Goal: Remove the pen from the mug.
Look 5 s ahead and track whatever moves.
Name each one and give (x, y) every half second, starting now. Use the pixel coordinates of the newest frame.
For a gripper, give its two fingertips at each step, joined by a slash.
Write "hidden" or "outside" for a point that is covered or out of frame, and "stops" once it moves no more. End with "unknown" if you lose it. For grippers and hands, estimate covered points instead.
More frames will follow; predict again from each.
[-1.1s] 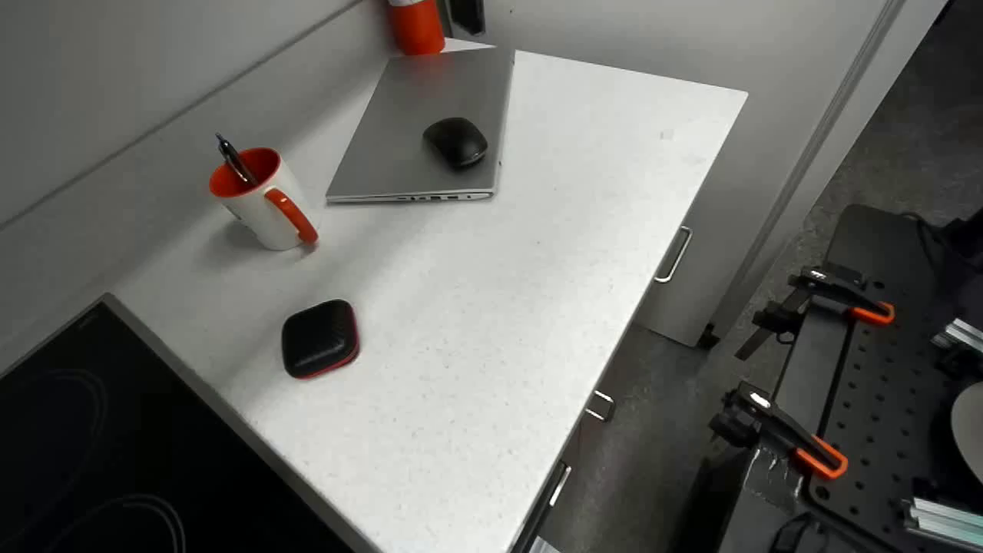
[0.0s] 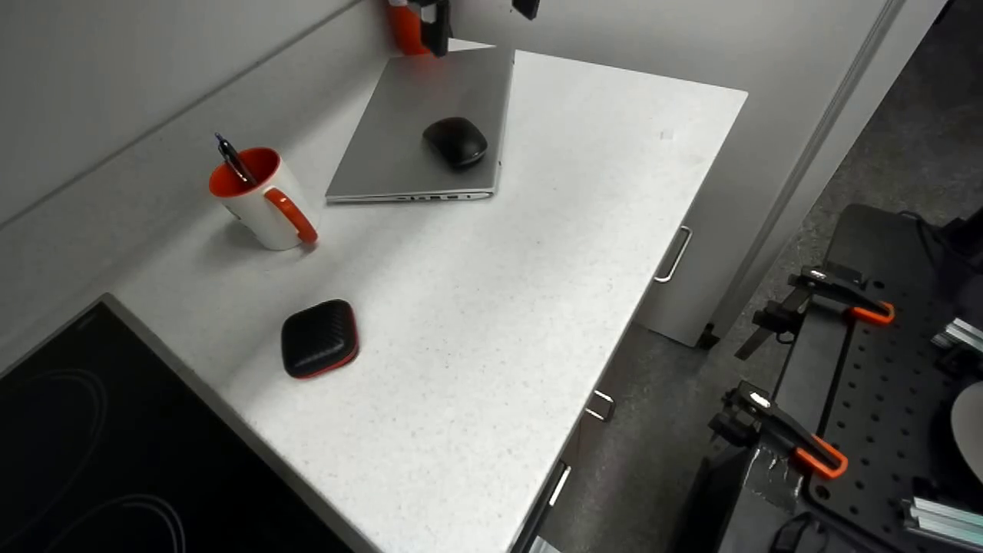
robot gripper: (438, 55)/(530, 20) (416, 90)/(502, 60) (351, 113)/(441, 85) (275, 134)/(372, 108) (250, 144)/(346, 118) (237, 144)/(333, 118) (197, 147)/(295, 121) (161, 165)/(259, 139) (167, 161)/(264, 137) (174, 161)/(267, 139) (201, 160)/(244, 147)

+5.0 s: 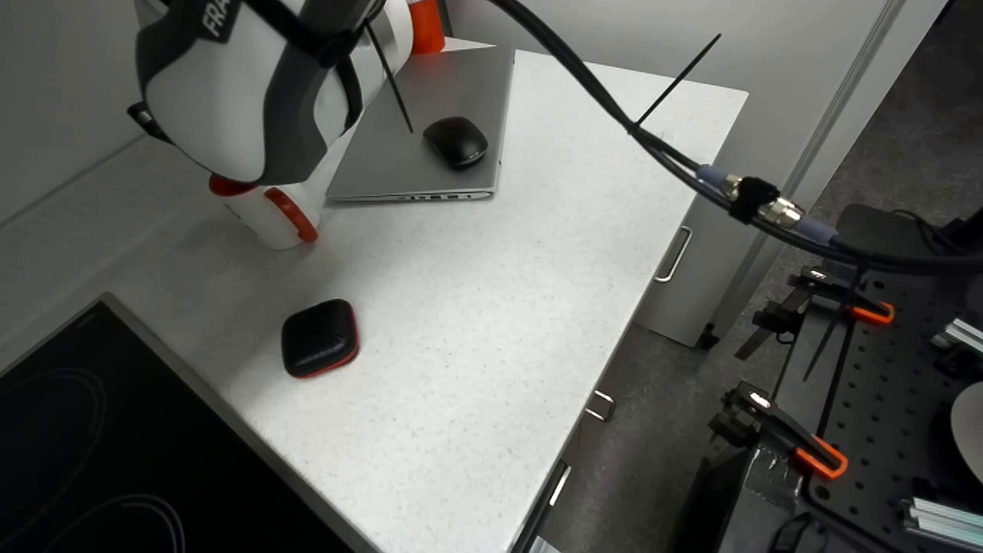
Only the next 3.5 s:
black pen: hidden hidden hidden (221, 72) (336, 138) (433, 217) (460, 263) (464, 275)
robot gripper: (201, 160)/(244, 147) (192, 108)/(224, 98) (182, 56)/(203, 49) (181, 13)/(192, 9) (295, 94)/(306, 89) (385, 184)/(395, 179) (399, 235)/(422, 220) (389, 246)/(432, 217)

